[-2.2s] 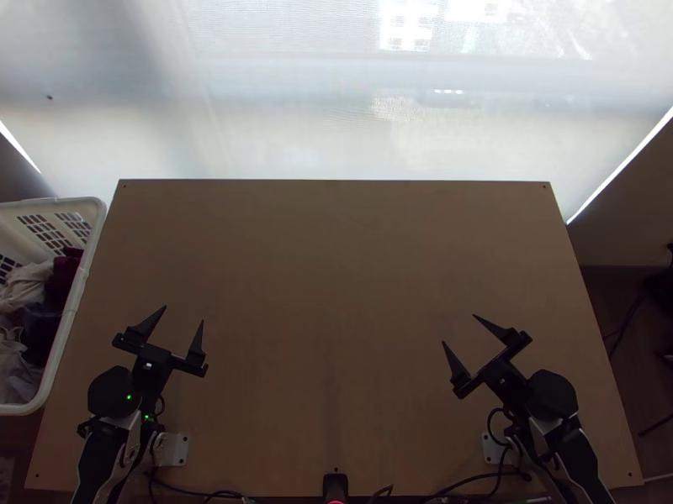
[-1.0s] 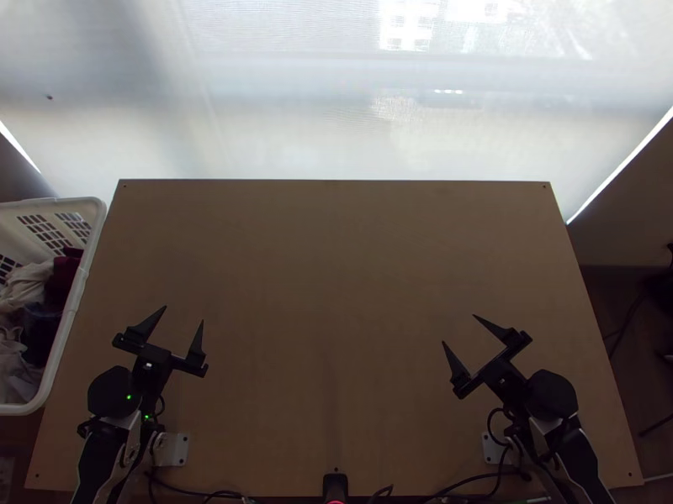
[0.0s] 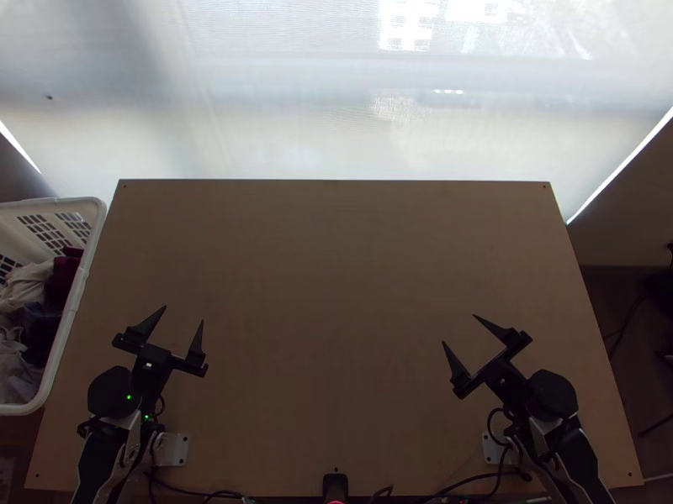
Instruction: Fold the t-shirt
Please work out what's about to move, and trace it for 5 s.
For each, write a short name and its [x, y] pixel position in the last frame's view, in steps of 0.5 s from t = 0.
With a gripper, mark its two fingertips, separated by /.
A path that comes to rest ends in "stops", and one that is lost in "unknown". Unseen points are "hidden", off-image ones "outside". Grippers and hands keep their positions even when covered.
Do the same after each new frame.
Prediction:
robot's left gripper: [170, 309]/[208, 325] [171, 309]/[208, 325] [175, 310]/[212, 326] [193, 315]/[227, 335] [199, 317]/[232, 339] [165, 301]/[204, 317] [77, 289]/[125, 286] outside/[39, 283] outside/[12, 290] outside/[18, 298] outside/[17, 299]
robot's right gripper: [439, 344]/[471, 315] [439, 344]/[471, 315] [430, 354]/[459, 321] [427, 359]/[454, 324] [428, 357]/[455, 324] [454, 320]/[492, 298] [467, 278]/[510, 263] [457, 276]/[502, 263] [450, 281]/[494, 265] [444, 273]/[488, 257] [440, 272]/[484, 256]

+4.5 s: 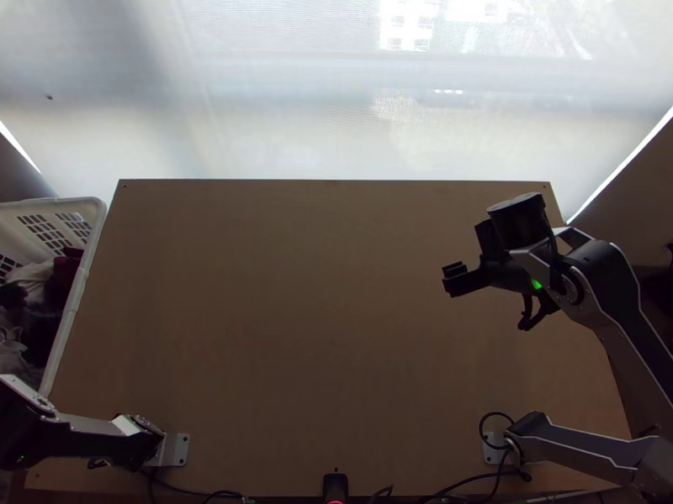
cream t-shirt: [23, 286] [23, 286] [23, 286] [23, 286] [23, 286] [23, 286] [24, 286] [24, 286] [61, 274] [98, 262] [159, 270]
robot's left gripper: outside/[19, 298] outside/[16, 298] outside/[21, 306] outside/[13, 300] outside/[9, 293] outside/[22, 294] [19, 300]/[23, 299] [21, 295]/[21, 295] [13, 257]/[13, 257] [45, 226]/[45, 226] [161, 256]/[161, 256]
robot's right gripper: [444, 273]/[488, 257] [440, 272]/[484, 256] [439, 272]/[483, 256] [440, 275]/[483, 259] [441, 280]/[483, 264] [440, 284]/[482, 268] [437, 282]/[479, 266] [436, 280]/[477, 263] [433, 273]/[475, 257] [434, 271]/[476, 254] [446, 283]/[487, 269]

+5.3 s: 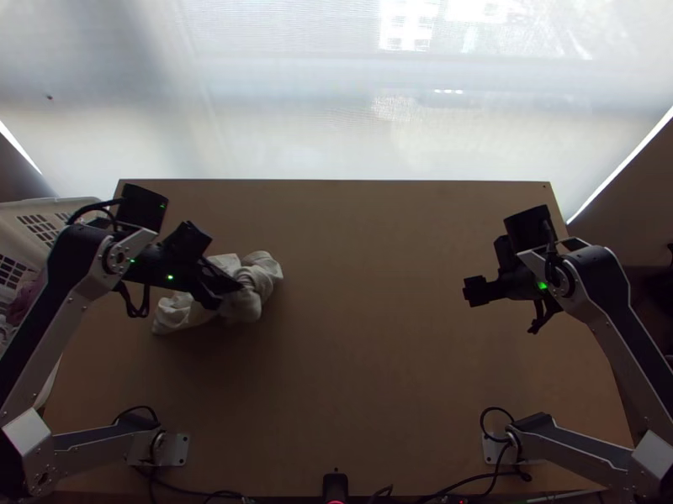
cream t-shirt: [219, 292] [286, 324] [346, 353] [356, 355] [354, 350] [354, 350] [354, 350] [355, 351] [355, 352] [360, 350] [383, 345]
robot's left gripper: [236, 288]/[236, 288] [342, 313]/[342, 313] [415, 350]/[424, 375] [376, 305]/[389, 345] [283, 292]/[301, 327] [265, 311]/[283, 346] [302, 326]/[313, 365] [313, 346]/[317, 385] [319, 352]/[322, 372] [305, 348]/[306, 355] [260, 343]/[261, 350]
robot's right gripper: [468, 291]/[511, 281] [500, 317]/[546, 315] [512, 328]/[558, 330] [502, 330]/[547, 329] [451, 336]/[488, 322] [391, 352]/[420, 328] [369, 361]/[393, 337] [372, 356]/[384, 344] [378, 351]/[380, 348] [387, 345]/[387, 344] [429, 334]/[429, 334]

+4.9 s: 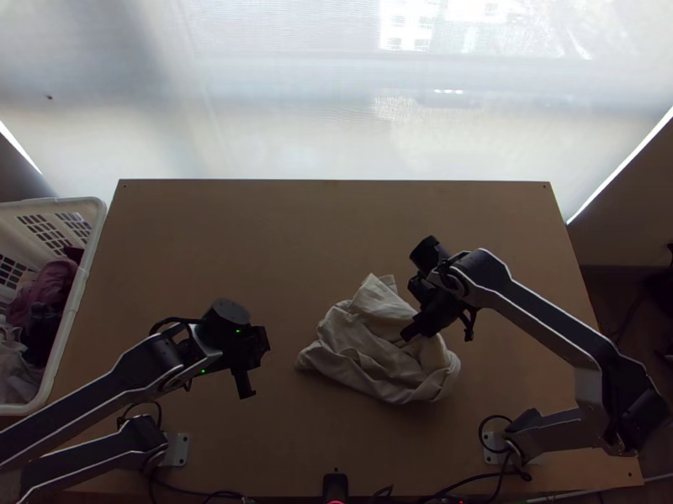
cream t-shirt: [381, 345] [393, 344] [406, 343] [413, 342] [413, 342] [410, 341] [396, 334] [382, 327] [354, 337] [333, 347] [323, 350]
robot's left gripper: [264, 343]/[266, 349] [256, 331]/[265, 367] [336, 325]/[339, 367] [388, 331]/[386, 371] [399, 338]/[399, 369] [393, 357]/[393, 357] [357, 332]/[357, 332] [275, 317]/[275, 317] [206, 328]/[206, 328] [209, 356]/[209, 357] [200, 333]/[219, 372]
robot's right gripper: [420, 334]/[421, 334] [437, 347]/[461, 337] [430, 348]/[464, 333] [424, 344]/[457, 330] [422, 341]/[454, 327] [425, 339]/[439, 332] [432, 328]/[433, 328] [452, 325]/[453, 325] [469, 315]/[474, 314] [430, 345]/[463, 338] [413, 371]/[443, 355]

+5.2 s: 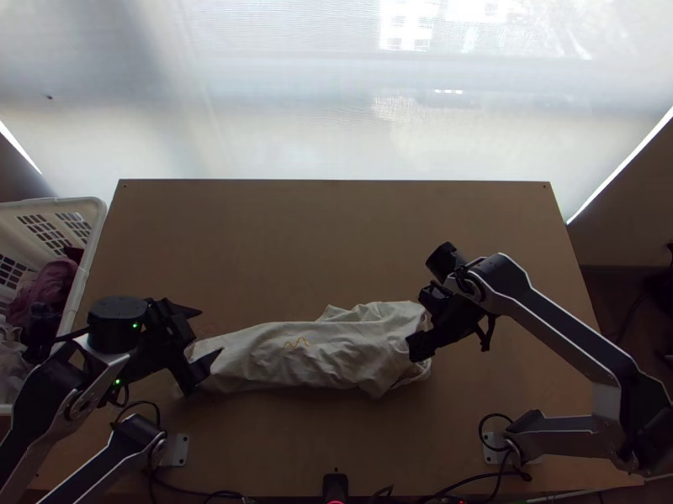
cream t-shirt: [320, 351] [320, 351] [320, 351] [322, 344] [347, 336] [374, 336] stops
robot's left gripper: [200, 314]/[222, 353] [215, 299]/[238, 333] [216, 304]/[239, 336] [212, 304]/[235, 337] [216, 306]/[238, 342] [226, 317]/[245, 355] [247, 333]/[260, 373] [255, 330]/[267, 370] [258, 326]/[270, 366] [259, 330]/[270, 370] [269, 353]/[273, 393]
robot's right gripper: [408, 364]/[438, 348] [396, 356]/[422, 342] [398, 347]/[399, 346] [407, 304]/[408, 304] [456, 293]/[457, 292] [465, 308]/[481, 306] [449, 336]/[481, 334] [464, 347]/[500, 341] [470, 317]/[505, 316] [448, 290]/[478, 289] [443, 289]/[448, 289]

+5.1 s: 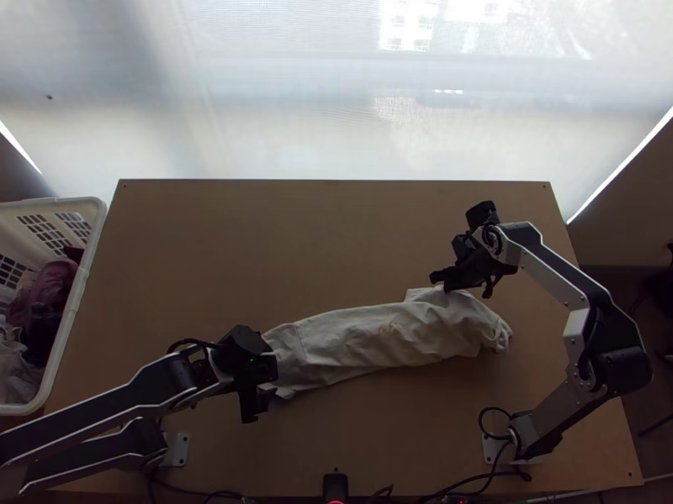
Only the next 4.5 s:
cream t-shirt: [373, 338] [373, 338] [379, 336] [381, 308] [360, 283] [322, 278] [329, 273] [374, 270] [394, 286] [399, 299]
robot's left gripper: [271, 352]/[275, 392] [280, 335]/[286, 370] [285, 329]/[290, 347] [279, 313]/[279, 313] [216, 257]/[216, 257] [133, 252]/[133, 252] [190, 178]/[190, 178] [340, 128]/[340, 128] [408, 157]/[424, 195] [371, 229]/[386, 271]
robot's right gripper: [443, 290]/[447, 289] [446, 290]/[446, 290] [449, 285]/[449, 285] [455, 274]/[455, 274] [480, 231]/[480, 231] [499, 243]/[499, 243] [498, 246]/[498, 246] [516, 251]/[516, 251] [529, 254]/[529, 254] [524, 262]/[524, 262]

